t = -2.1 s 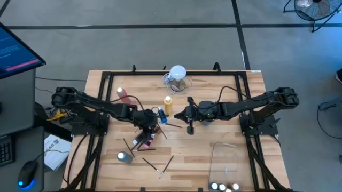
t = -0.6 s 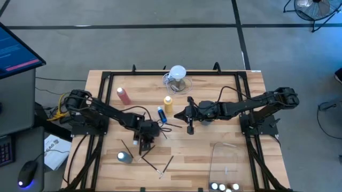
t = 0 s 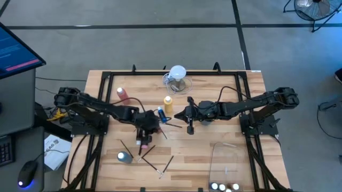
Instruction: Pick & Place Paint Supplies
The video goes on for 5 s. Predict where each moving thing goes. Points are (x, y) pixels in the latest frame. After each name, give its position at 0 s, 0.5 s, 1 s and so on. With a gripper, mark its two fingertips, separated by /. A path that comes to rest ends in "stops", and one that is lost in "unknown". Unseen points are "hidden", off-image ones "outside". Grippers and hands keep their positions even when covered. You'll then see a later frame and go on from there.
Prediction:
thin dark paintbrush: (173, 125) (173, 125) (172, 127) (172, 127) (172, 127) (172, 127) (172, 128) (171, 129) stops
robot's left gripper: (157, 129)/(157, 131) (159, 133)/(159, 133) (155, 131)/(155, 131) (154, 122)/(154, 123) (157, 125)/(157, 125) (158, 124)/(158, 125) (161, 126)/(161, 128) (161, 130)/(161, 132) (159, 122)/(160, 124) (158, 119)/(158, 122) (158, 114)/(158, 117)

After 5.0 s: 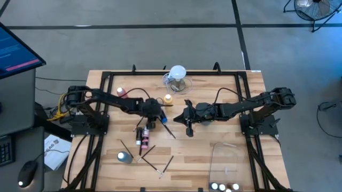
thin dark paintbrush: (169, 131) (169, 131) (170, 130) (172, 128) (174, 127) (175, 126) (175, 126) (175, 126) (172, 126) (169, 125) hidden
robot's left gripper: (158, 114)/(158, 117) (158, 115)/(158, 118) (157, 115)/(157, 117) (157, 116)/(157, 119) (156, 125)/(155, 127) (155, 129)/(155, 132) (153, 128)/(153, 130) (152, 126)/(152, 128) (152, 127)/(152, 127) (153, 128)/(153, 128) (154, 129)/(154, 129)
robot's right gripper: (173, 120)/(173, 119) (173, 120)/(173, 119) (173, 120)/(173, 119) (173, 120)/(173, 120) (174, 120)/(174, 120) (177, 126)/(177, 123) (177, 127)/(177, 122) (177, 127)/(177, 122) (173, 134)/(172, 128) stops

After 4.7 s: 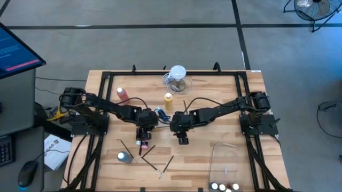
thin dark paintbrush: (167, 127) (167, 130) (168, 129) (168, 129) (170, 129) (175, 129) (179, 129) (185, 132) (186, 133) (180, 130) (178, 128)
robot's left gripper: (154, 128)/(154, 128) (154, 130)/(154, 130) (155, 130)/(155, 130) (155, 130)/(155, 130) (160, 126)/(160, 126) (163, 118)/(163, 119) (154, 115)/(154, 116) (162, 124)/(162, 125) (176, 127)/(175, 130) (175, 122)/(174, 132) (175, 122)/(174, 132)
robot's right gripper: (174, 134)/(173, 129) (173, 133)/(173, 128) (174, 133)/(173, 128) (174, 130)/(174, 129) (175, 129)/(175, 129) (174, 128)/(174, 128) (182, 129)/(182, 129) (192, 135)/(192, 135) (182, 133)/(182, 133) (181, 132)/(181, 132) (180, 129)/(180, 129)

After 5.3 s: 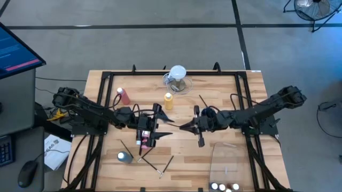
thin dark paintbrush: (177, 126) (177, 126) (177, 126) (177, 126) (174, 126) (172, 125) (171, 124) (170, 124) (170, 123) (174, 119) (194, 114)
robot's left gripper: (175, 123)/(173, 133) (172, 123)/(171, 132) (163, 120)/(162, 128) (164, 117)/(164, 125) (167, 118)/(165, 126) (166, 118)/(165, 126) (166, 120)/(165, 125) (166, 121)/(165, 123) (166, 121)/(166, 121) (172, 117)/(172, 117) (197, 110)/(197, 110)
robot's right gripper: (179, 128)/(179, 128) (179, 128)/(179, 128) (179, 128)/(179, 128) (179, 128)/(179, 128) (174, 128)/(174, 128) (173, 127)/(173, 127) (172, 125)/(172, 125) (172, 125)/(172, 125) (172, 125)/(172, 123) (187, 134)/(185, 121) (207, 135)/(207, 123)

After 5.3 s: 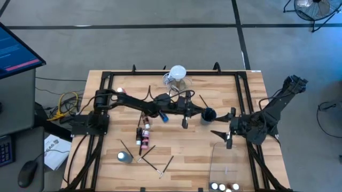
robot's left gripper: (205, 111)/(205, 111) (206, 109)/(206, 109) (206, 108)/(206, 108) (206, 109)/(206, 109) (208, 110)/(208, 110) (207, 108)/(208, 112) (207, 106)/(208, 115) (195, 111)/(195, 121) (168, 112)/(167, 122) (164, 122)/(161, 132) (161, 132)/(156, 142)
robot's right gripper: (211, 130)/(213, 119) (212, 128)/(214, 117) (212, 128)/(215, 117) (212, 127)/(215, 116) (212, 127)/(215, 116) (212, 127)/(215, 116) (212, 127)/(215, 116) (212, 127)/(215, 116) (202, 118)/(207, 107) (186, 120)/(187, 109) (179, 135)/(175, 124)

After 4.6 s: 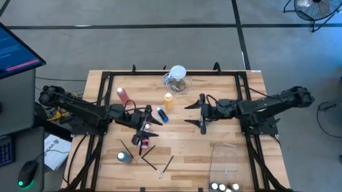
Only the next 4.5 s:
white-tipped paintbrush: (167, 166) (167, 166) (167, 166) (167, 166) (167, 166) (167, 166) (167, 166) (165, 161) (163, 156) (164, 154)
white-tipped paintbrush: (152, 166) (152, 166) (152, 166) (152, 166) (152, 166) (152, 166) (152, 166) (149, 168) (145, 169) (146, 168)
robot's left gripper: (163, 126)/(160, 135) (160, 132)/(156, 142) (160, 129)/(155, 139) (156, 137)/(150, 147) (152, 146)/(145, 156) (149, 150)/(142, 160) (149, 150)/(141, 161) (149, 150)/(141, 161) (158, 136)/(156, 146) (155, 137)/(154, 146)
robot's right gripper: (184, 121)/(184, 109) (179, 138)/(174, 128) (177, 152)/(173, 142) (173, 164)/(168, 154) (178, 169)/(172, 160) (172, 162)/(168, 155) (171, 162)/(169, 157) (170, 155)/(170, 155) (171, 153)/(171, 153) (171, 150)/(171, 149)

